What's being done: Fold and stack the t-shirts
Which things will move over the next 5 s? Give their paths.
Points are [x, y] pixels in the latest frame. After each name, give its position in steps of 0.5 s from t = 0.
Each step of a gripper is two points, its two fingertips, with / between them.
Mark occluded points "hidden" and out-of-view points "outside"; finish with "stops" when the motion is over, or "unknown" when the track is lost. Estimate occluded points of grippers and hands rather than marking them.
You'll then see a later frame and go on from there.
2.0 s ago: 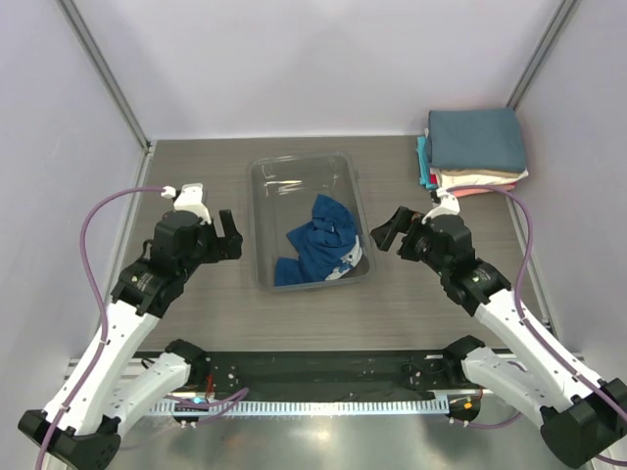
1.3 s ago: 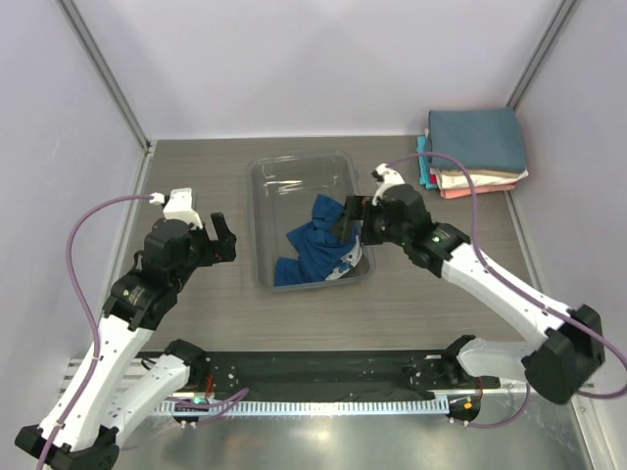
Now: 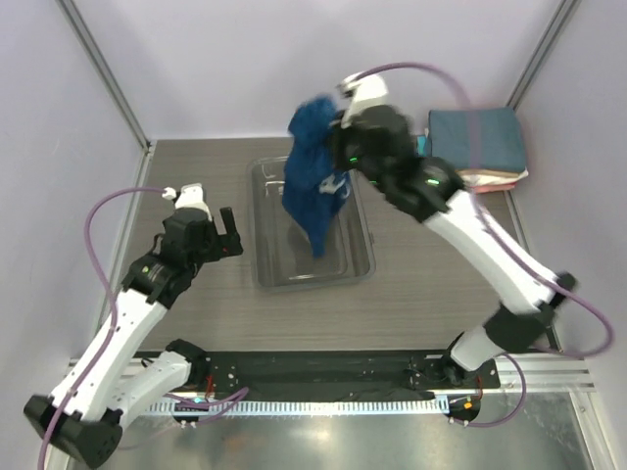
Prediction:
blue t-shirt with cartoon print: [317, 170] [430, 174] [501, 171] [491, 156] [482, 142] [448, 139] [329, 191] [292, 242] [297, 262] stops
clear plastic bin: [310, 221] [321, 219] [350, 226] [408, 243] [467, 260] [507, 271] stops
robot's left gripper: [202, 242]/[239, 236] [244, 246]/[262, 241] [303, 254]/[305, 254] [379, 272]/[383, 272] [444, 292]/[461, 290] [421, 290]/[453, 287] [238, 256]/[263, 243] [172, 269]/[204, 254] [171, 272]/[209, 261] [166, 277]/[202, 266] [170, 275]/[205, 266]
robot's right gripper: [327, 141]/[329, 141] [542, 87]/[544, 87] [502, 88]/[504, 87] [491, 71]/[493, 71] [510, 80]/[512, 80] [446, 72]/[449, 71] [284, 92]/[285, 90] [382, 207]/[413, 203] [307, 288]/[336, 277] [279, 277]/[301, 268] [302, 274]/[303, 273]

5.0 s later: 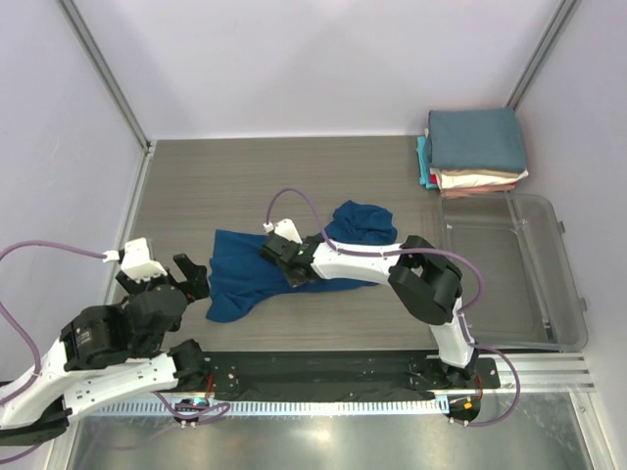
blue t-shirt with cartoon print: [297, 262] [298, 261] [308, 260] [307, 261] [307, 261] [307, 261] [299, 253] [331, 217] [349, 257] [304, 255] [296, 250]
robot's left gripper: [170, 275]/[205, 266] [199, 275]/[235, 270] [206, 292]/[236, 279] [224, 254]/[245, 241] [219, 232]/[240, 222] [234, 231]/[238, 229] [224, 197]/[224, 197] [143, 171]/[143, 171] [94, 155]/[94, 155] [179, 184]/[200, 175] [177, 193]/[201, 179]
robot's right gripper: [302, 274]/[303, 273] [351, 240]/[353, 239] [410, 254]/[411, 254] [397, 253]/[397, 253] [392, 252]/[392, 252] [391, 251]/[391, 251] [396, 215]/[397, 215] [487, 179]/[488, 178] [548, 115]/[549, 114] [349, 108]/[380, 93] [347, 144]/[377, 137]

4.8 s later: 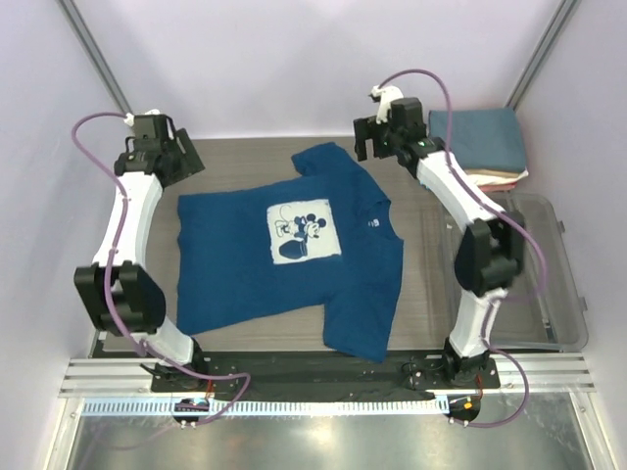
blue t-shirt with cartoon print: [297, 252] [296, 248] [296, 248] [299, 239] [301, 233] stops
robot's left gripper: [173, 180]/[199, 168] [189, 227]/[210, 214] [191, 221]/[210, 209] [203, 195]/[222, 184] [189, 204]/[211, 192] [179, 299]/[192, 279] [176, 305]/[186, 284] [179, 298]/[185, 285] [183, 284]/[183, 284] stops
robot's right gripper: [356, 149]/[386, 140] [328, 167]/[353, 165] [333, 178]/[358, 178] [360, 172]/[384, 179] [357, 168]/[380, 175] [361, 184]/[387, 194] [357, 235]/[382, 241] [361, 250]/[387, 257] [362, 289]/[390, 294] [358, 339]/[378, 341] [370, 334]/[371, 334]

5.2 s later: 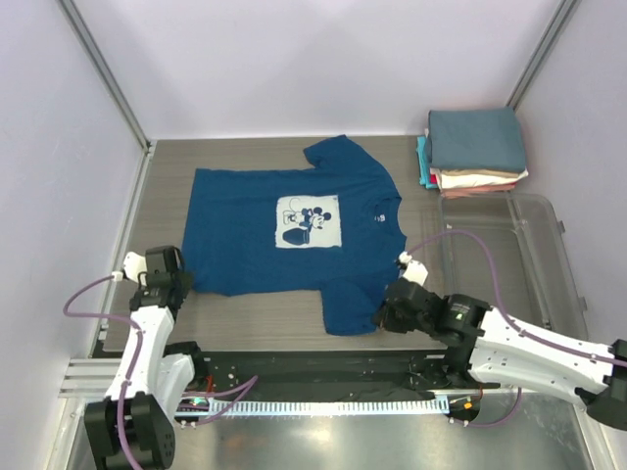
blue t-shirt with cartoon print: [301, 233] [301, 225] [301, 217] [301, 208] [301, 207] [301, 207] [301, 207] [301, 207] [303, 203] [303, 234] [303, 236]
robot's left gripper: [185, 280]/[185, 280] [181, 266]/[181, 266] [184, 243]/[184, 243] [187, 232]/[187, 232] [184, 229]/[196, 212] [180, 254]/[196, 231] [186, 272]/[199, 250] [188, 251]/[188, 250] [178, 239]/[178, 239] [178, 298]/[187, 275] [166, 257]/[187, 234]
robot's right gripper: [374, 319]/[374, 320] [382, 261]/[382, 261] [384, 207]/[384, 207] [381, 184]/[382, 185] [366, 175]/[393, 181] [382, 218]/[409, 227] [380, 239]/[406, 248] [390, 245]/[393, 246] [402, 228]/[403, 228] [397, 264]/[419, 276] [384, 199]/[408, 208]

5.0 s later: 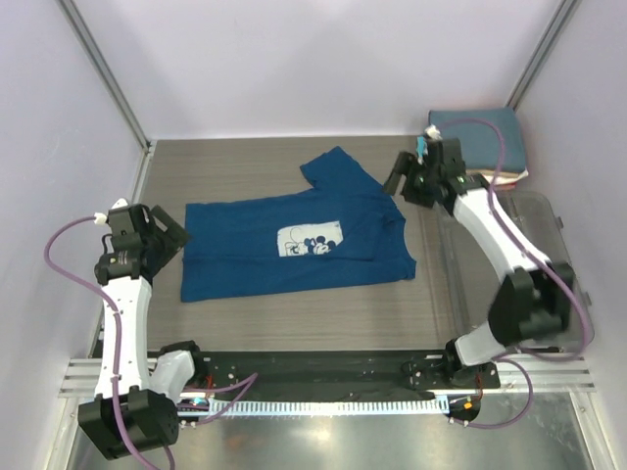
robot's left gripper: [166, 258]/[187, 235] [178, 264]/[200, 246] [182, 265]/[205, 248] [182, 265]/[205, 249] [182, 265]/[205, 249] [183, 257]/[205, 240] [175, 205]/[192, 192] [184, 209]/[194, 203] [187, 207]/[190, 205] [190, 206]/[190, 206] [183, 209]/[183, 209]
robot's right gripper: [381, 190]/[405, 199] [344, 143]/[365, 147] [333, 146]/[352, 147] [325, 151]/[334, 151] [330, 154]/[330, 154] [334, 152]/[334, 152] [336, 141]/[336, 141] [337, 144]/[337, 144] [337, 145]/[337, 145] [334, 147]/[334, 147] [346, 176]/[346, 176]

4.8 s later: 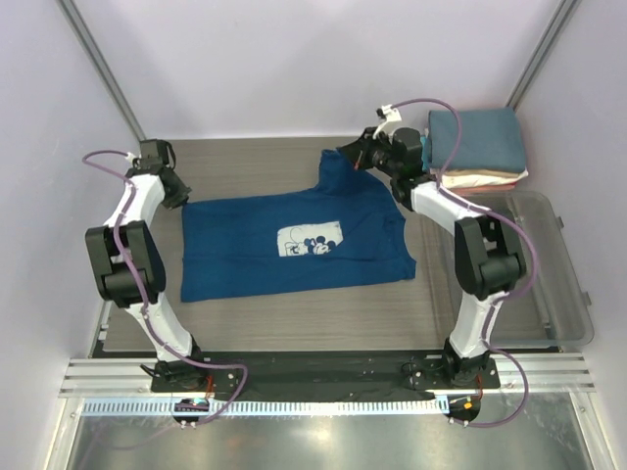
blue t-shirt with cartoon print: [305, 235] [301, 252] [300, 256] [299, 257] [299, 257] [292, 245] [308, 245] [324, 245] [336, 243] stops
robot's left gripper: [184, 202]/[184, 202] [185, 222]/[185, 222] [184, 230]/[184, 230] [157, 244]/[173, 229] [219, 245]/[235, 237] [227, 258]/[240, 251] [310, 287]/[322, 280] [329, 325]/[343, 319] [280, 309]/[297, 303] [270, 315]/[288, 310] [287, 329]/[302, 327]
robot's right gripper: [340, 150]/[340, 150] [365, 201]/[366, 201] [382, 228]/[382, 228] [396, 249]/[412, 254] [356, 243]/[372, 249] [338, 218]/[356, 226] [307, 167]/[323, 172] [304, 168]/[320, 172] [330, 167]/[346, 176] [328, 163]/[348, 171] [360, 195]/[386, 203]

